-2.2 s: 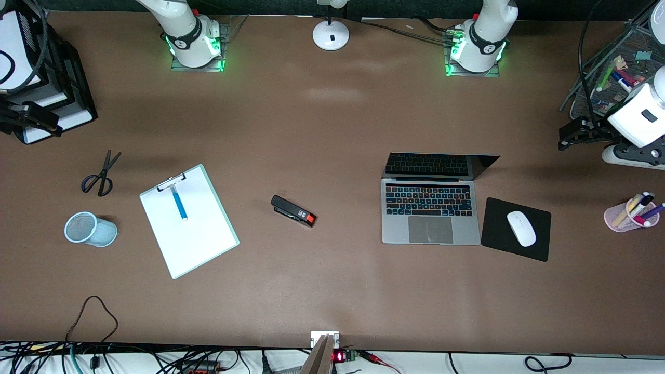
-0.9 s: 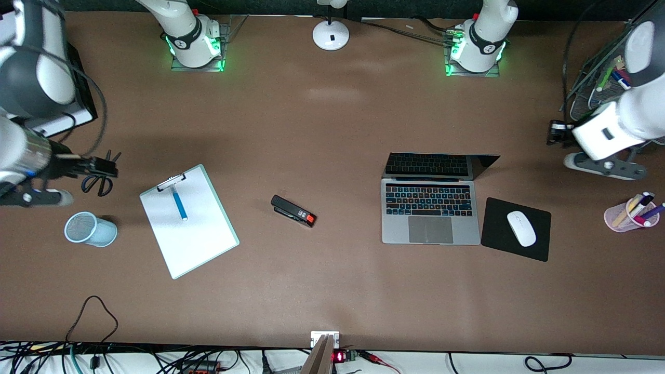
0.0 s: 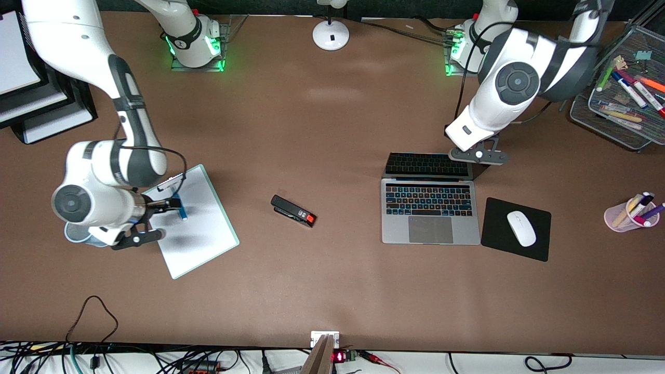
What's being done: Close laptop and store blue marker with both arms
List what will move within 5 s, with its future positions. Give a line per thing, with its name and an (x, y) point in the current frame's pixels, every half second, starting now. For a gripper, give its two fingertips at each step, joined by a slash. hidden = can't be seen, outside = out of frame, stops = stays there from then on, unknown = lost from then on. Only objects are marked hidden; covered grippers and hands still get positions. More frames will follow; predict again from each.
silver laptop: (432, 198) (431, 208) stops
blue marker: (179, 203) (179, 203) (179, 203) (179, 203) (179, 203) (179, 203) (179, 203) (179, 203) (171, 207) (163, 213) (149, 215)
robot's left gripper: (461, 141)/(461, 141) (447, 167)/(447, 167) (436, 194)/(436, 194) (437, 219)/(438, 219) (434, 230)/(434, 230) (429, 238)/(429, 238) (426, 239)/(426, 239) (430, 240)/(431, 241) (464, 211)/(464, 212) (502, 178)/(504, 178) (521, 155)/(549, 161)
robot's right gripper: (146, 214)/(176, 207) (159, 214)/(187, 207) (169, 214)/(194, 207) (170, 216)/(191, 209) (173, 217)/(189, 210) (175, 217)/(189, 211) (177, 217)/(189, 212) (180, 216)/(188, 213) (181, 216)/(187, 213) (179, 222)/(184, 220) (161, 236)/(166, 232)

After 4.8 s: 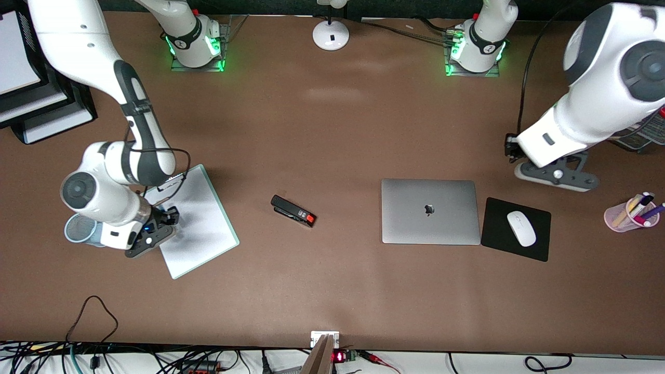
blue marker: (157, 216) (132, 213) (107, 211) (86, 209) (82, 212) (77, 214) (76, 219) (77, 222) (79, 223) (83, 223) (86, 223)
robot's left gripper: (512, 160)/(531, 163) (539, 145)/(582, 150) (543, 137)/(585, 141) stops
robot's right gripper: (169, 233)/(174, 230) (139, 231)/(145, 226) (106, 221)/(110, 214) (90, 212)/(93, 205) (82, 208)/(84, 202) (83, 214)/(85, 208) (85, 224)/(87, 218) (80, 226)/(83, 220) (85, 227)/(88, 221) (87, 228)/(90, 222) (91, 227)/(93, 221)

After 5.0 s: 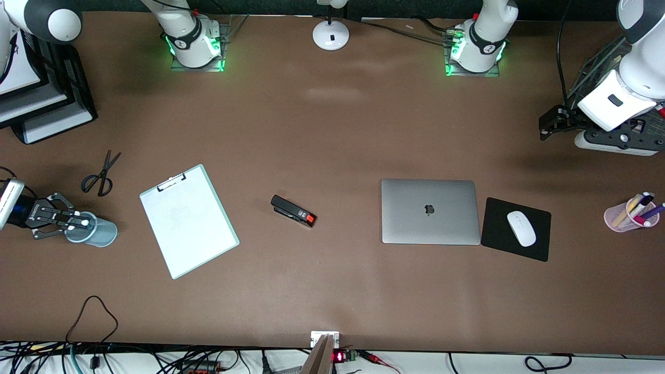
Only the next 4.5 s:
robot's right gripper: (91, 227)/(93, 221) (91, 229)/(94, 222) (59, 236)/(72, 208) (11, 205)/(26, 171) (22, 193)/(42, 158) (75, 180)/(104, 152) (80, 164)/(115, 156) (48, 154)/(87, 156) (24, 139)/(65, 141) (34, 130)/(74, 132)

